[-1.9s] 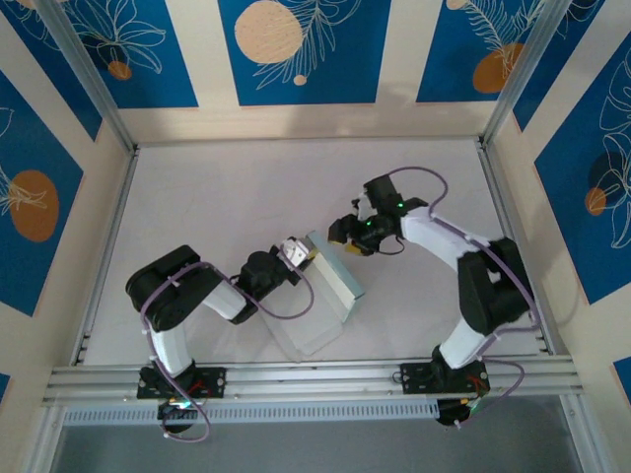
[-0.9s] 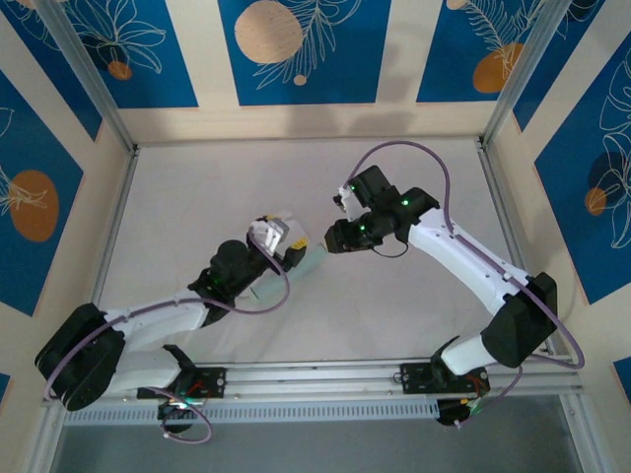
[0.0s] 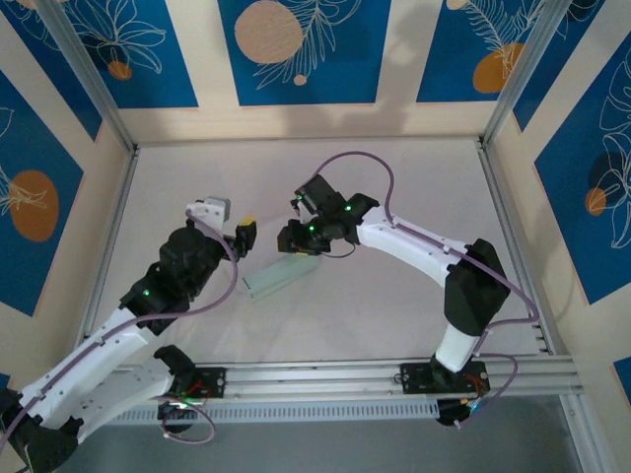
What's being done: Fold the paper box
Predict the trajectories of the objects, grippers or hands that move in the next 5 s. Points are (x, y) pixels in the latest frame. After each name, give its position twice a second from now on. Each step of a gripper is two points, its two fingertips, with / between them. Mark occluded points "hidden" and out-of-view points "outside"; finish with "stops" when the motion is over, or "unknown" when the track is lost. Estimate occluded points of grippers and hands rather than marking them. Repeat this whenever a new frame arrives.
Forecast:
mint green paper box: (273, 258) (273, 256) (284, 273) (284, 273) (285, 274) (290, 274) (293, 271) (296, 267) stops
robot's left gripper: (217, 209)/(248, 216) (216, 215)/(248, 223) (221, 224)/(251, 231) (199, 250)/(229, 254) (185, 265)/(215, 267) (183, 268)/(213, 270) (184, 268)/(213, 270) (194, 260)/(224, 264) (204, 237)/(236, 241) (234, 230)/(264, 242) (281, 214)/(300, 237)
robot's right gripper: (281, 249)/(293, 250) (288, 264)/(300, 265) (306, 302)/(323, 300) (320, 277)/(332, 266) (326, 277)/(333, 270) (334, 269)/(335, 268) (338, 267)/(339, 265) (342, 265)/(360, 256) (345, 220)/(363, 219) (315, 196)/(338, 191) (349, 203)/(374, 201)

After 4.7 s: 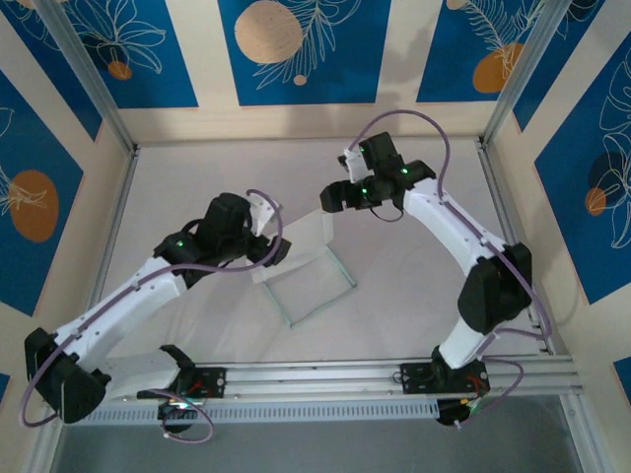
mint green paper box: (300, 264) (300, 264) (304, 264) (306, 260) (307, 260) (308, 272) (312, 274) (312, 269) stops
robot's left gripper: (259, 223)/(285, 241) (291, 224)/(301, 241) (318, 237)/(319, 237) (326, 240)/(326, 240) (328, 237)/(328, 237) (324, 238)/(324, 238) (322, 241)/(322, 241) (319, 234)/(319, 235) stops
robot's right gripper: (325, 203)/(348, 199) (357, 209)/(382, 206) (376, 223)/(399, 227) (373, 228)/(386, 242) (344, 224)/(355, 238) (337, 231)/(347, 247) (343, 225)/(356, 240) (366, 240)/(381, 235) (348, 251)/(359, 229) (345, 243)/(349, 233) (353, 245)/(356, 238)

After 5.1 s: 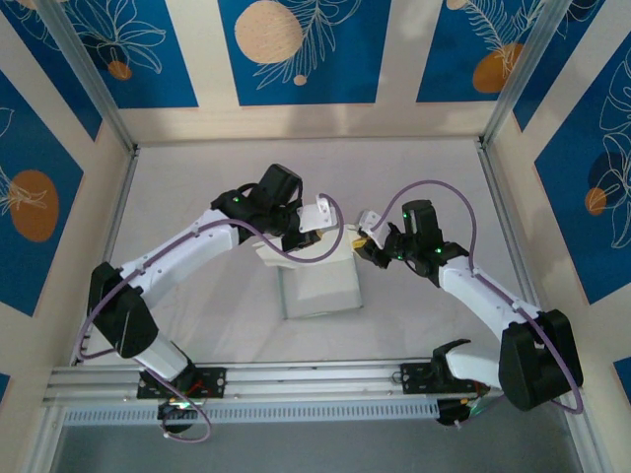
mint green paper box: (314, 270) (312, 271) (314, 267) (313, 254) (310, 238) (305, 229) (305, 239) (312, 241) (317, 236) (312, 236) (314, 246)
robot's left gripper: (320, 234)/(320, 234) (314, 234)/(314, 235) (311, 227)/(311, 228) (275, 191)/(294, 211) (267, 204)/(285, 221) (259, 184)/(277, 203) (267, 192)/(279, 214) (269, 202)/(272, 207) (277, 208)/(277, 208) (283, 214)/(283, 214) (283, 234)/(283, 234)
robot's right gripper: (353, 245)/(355, 240) (345, 243)/(345, 243) (334, 230)/(335, 230) (377, 213)/(378, 213) (367, 229)/(368, 229) (349, 241)/(349, 240) (352, 241)/(353, 240) (361, 241)/(361, 240) (365, 225)/(366, 225) (354, 225)/(355, 225) (355, 235)/(355, 235)

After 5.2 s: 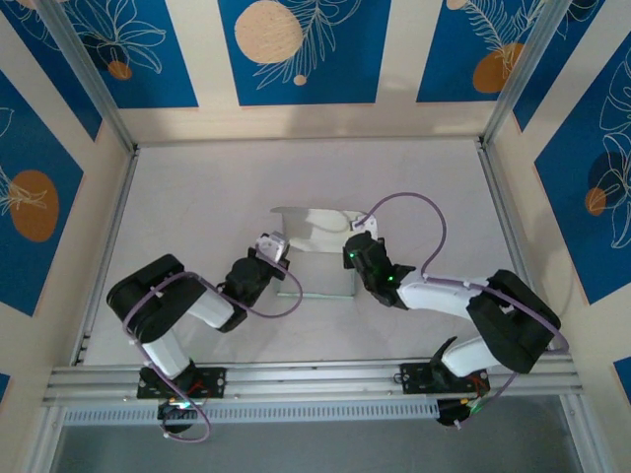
mint green paper box: (317, 251) (315, 255) (316, 258) (318, 261) (322, 264) (327, 265) (331, 265) stops
robot's left gripper: (286, 237)/(286, 237) (285, 242)/(285, 242) (286, 242)/(286, 242) (290, 246)/(290, 246) (290, 251)/(290, 251) (292, 255)/(292, 255) (293, 254)/(293, 254) (293, 254)/(293, 254) (295, 255)/(295, 255) (284, 254)/(294, 261) (252, 248)/(260, 251)
robot's right gripper: (356, 237)/(357, 237) (353, 240)/(354, 240) (352, 239)/(353, 239) (357, 247)/(357, 247) (343, 257)/(359, 258) (331, 263)/(361, 260) (334, 282)/(355, 273) (365, 235)/(387, 235) (345, 245)/(366, 244) (349, 256)/(369, 254) (347, 265)/(367, 263)

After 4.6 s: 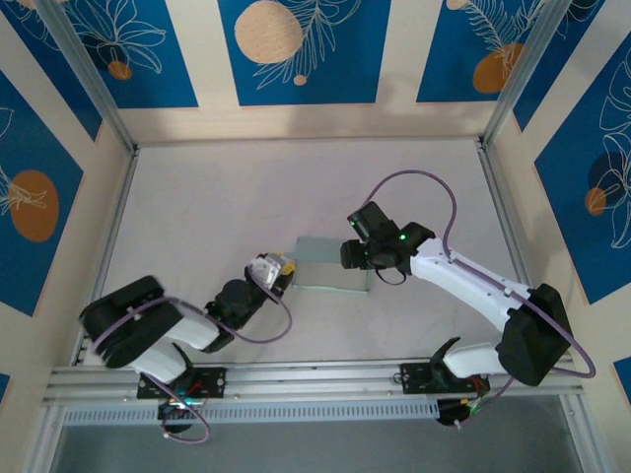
robot's left gripper: (281, 255)/(292, 262) (247, 245)/(257, 248) (276, 250)/(285, 253) (287, 254)/(300, 256) (291, 254)/(304, 257) (301, 257)/(305, 258) (302, 257)/(305, 257) (302, 256)/(304, 256) (302, 255)/(302, 255) (299, 254)/(299, 254) (296, 254)/(296, 254)
robot's right gripper: (348, 257)/(368, 255) (347, 271)/(366, 268) (347, 281)/(364, 279) (360, 266)/(376, 269) (360, 276)/(372, 278) (361, 275)/(374, 276) (372, 271)/(382, 275) (367, 275)/(373, 277) (366, 272)/(380, 278) (369, 260)/(388, 276) (359, 258)/(378, 274)

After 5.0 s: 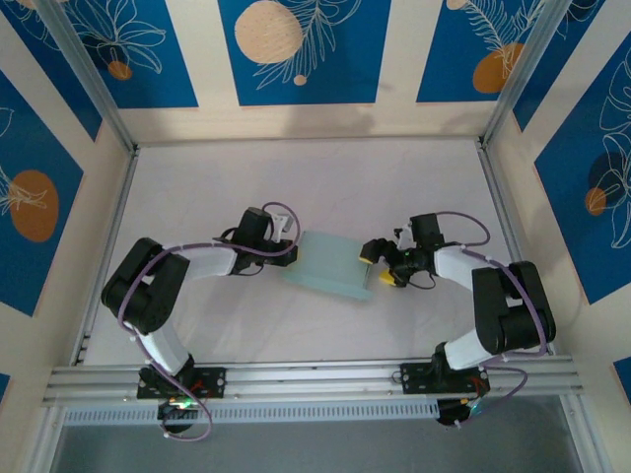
mint green paper box: (330, 265) (327, 261) (325, 256) (327, 250) (327, 244) (324, 239) (322, 248) (315, 284) (313, 303) (315, 305) (317, 294)
robot's left gripper: (296, 254)/(296, 254) (295, 253)/(295, 253) (281, 255)/(287, 255) (280, 236)/(297, 264) (309, 254)/(311, 279) (312, 245)/(312, 254) (303, 242)/(304, 252) (301, 283)/(300, 297) (309, 296)/(307, 311) (304, 284)/(303, 301) (314, 281)/(315, 294)
robot's right gripper: (360, 258)/(378, 274) (348, 261)/(361, 272) (351, 259)/(356, 265) (355, 252)/(359, 260) (354, 247)/(357, 255) (355, 245)/(358, 253) (369, 236)/(377, 257) (377, 246)/(392, 250) (371, 261)/(387, 258) (363, 265)/(378, 263) (365, 269)/(375, 257)

